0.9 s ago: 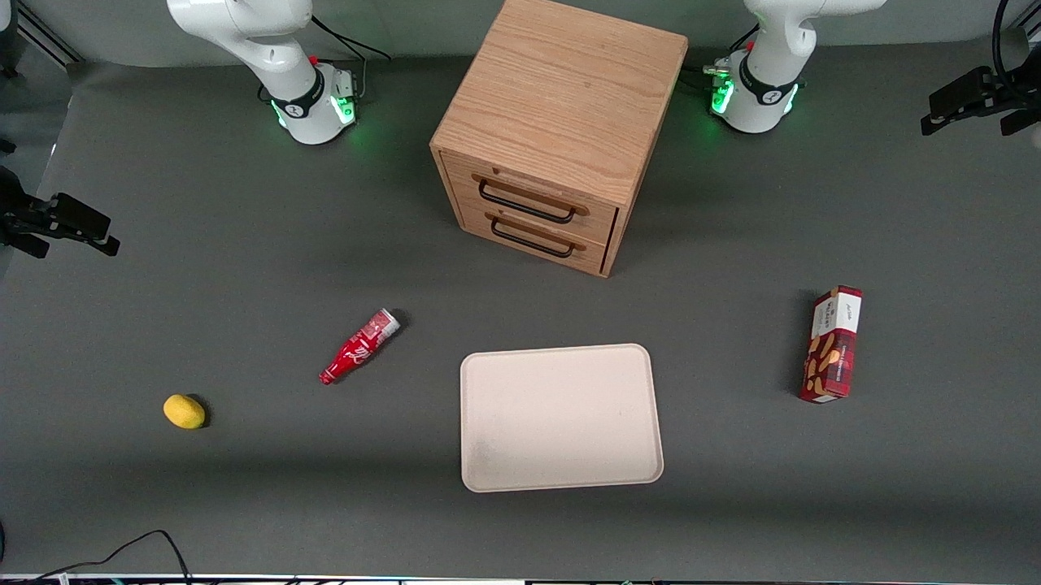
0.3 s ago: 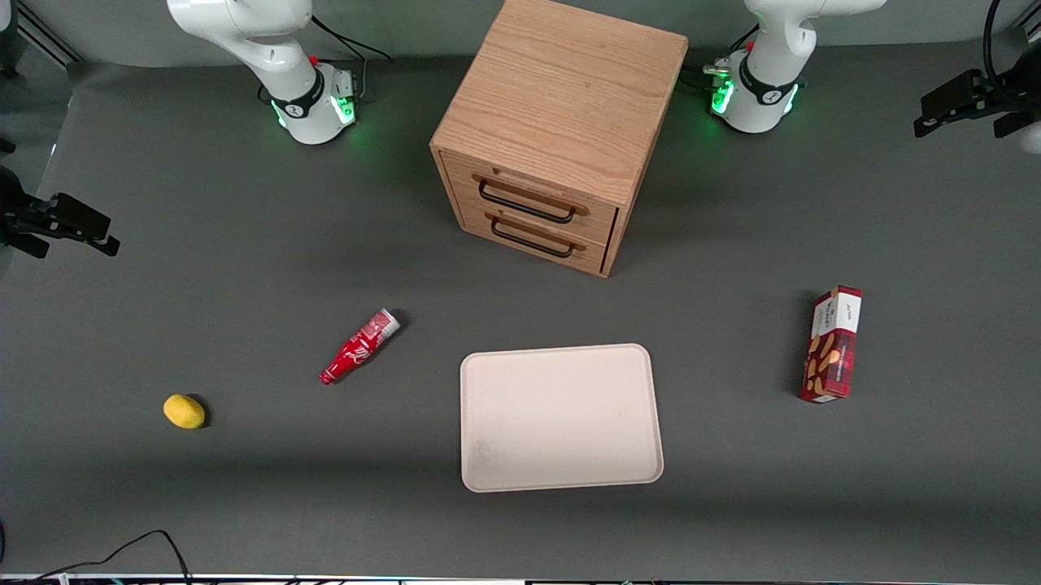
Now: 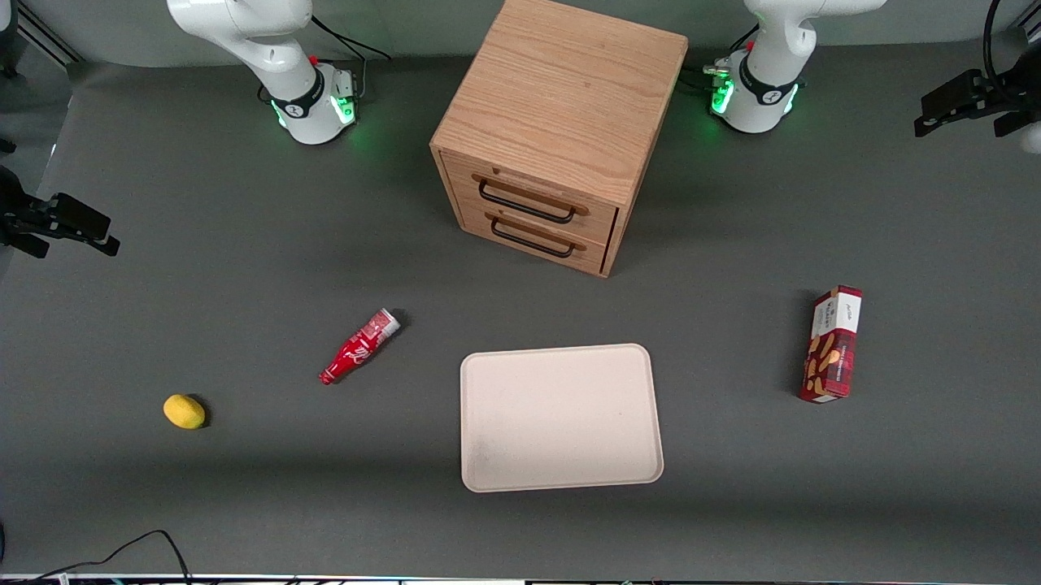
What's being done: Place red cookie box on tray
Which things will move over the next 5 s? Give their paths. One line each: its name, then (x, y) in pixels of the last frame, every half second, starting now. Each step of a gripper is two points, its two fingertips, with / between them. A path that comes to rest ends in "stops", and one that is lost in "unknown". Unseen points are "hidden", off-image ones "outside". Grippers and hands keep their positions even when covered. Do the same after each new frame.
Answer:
red cookie box: (831, 345) (831, 345) (831, 345) (831, 345) (834, 344) (852, 338) (871, 333) (885, 299) (772, 313) (669, 366) (647, 400)
gripper: (918, 130)/(992, 130) (943, 145)/(1020, 149) (909, 249)/(970, 265) (844, 309)/(893, 326) (818, 330)/(861, 343) (827, 337)/(840, 341) (857, 330)/(868, 334) (900, 283)/(914, 284) (750, 300)/(764, 300) (648, 359)/(661, 358) (634, 400)/(645, 399)

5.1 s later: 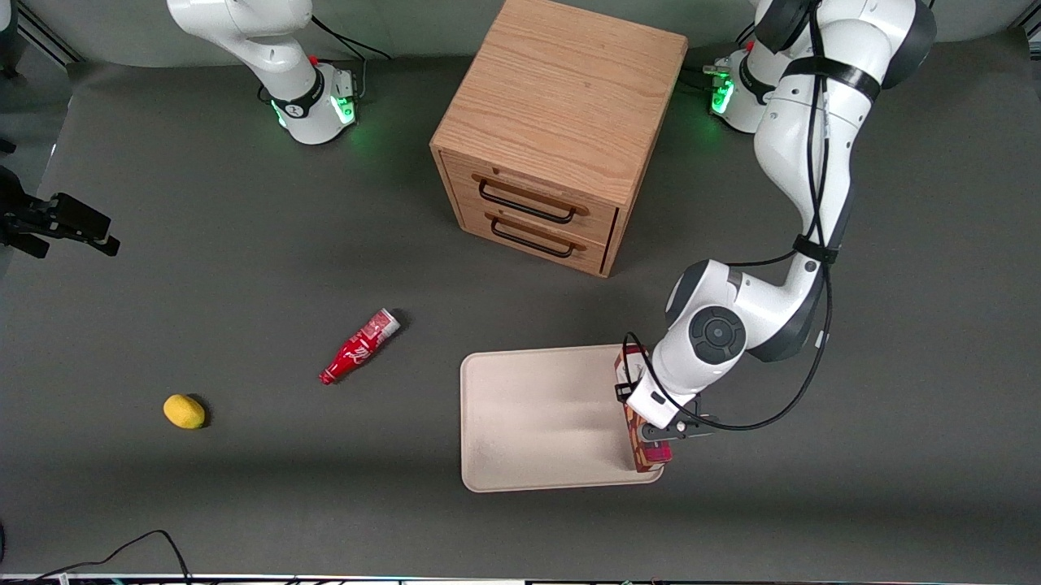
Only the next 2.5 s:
gripper: (634, 401)/(645, 400) (629, 404)/(660, 402) (629, 403)/(677, 398) (722, 354)/(781, 342) (861, 254)/(930, 245) (919, 146)/(992, 139)

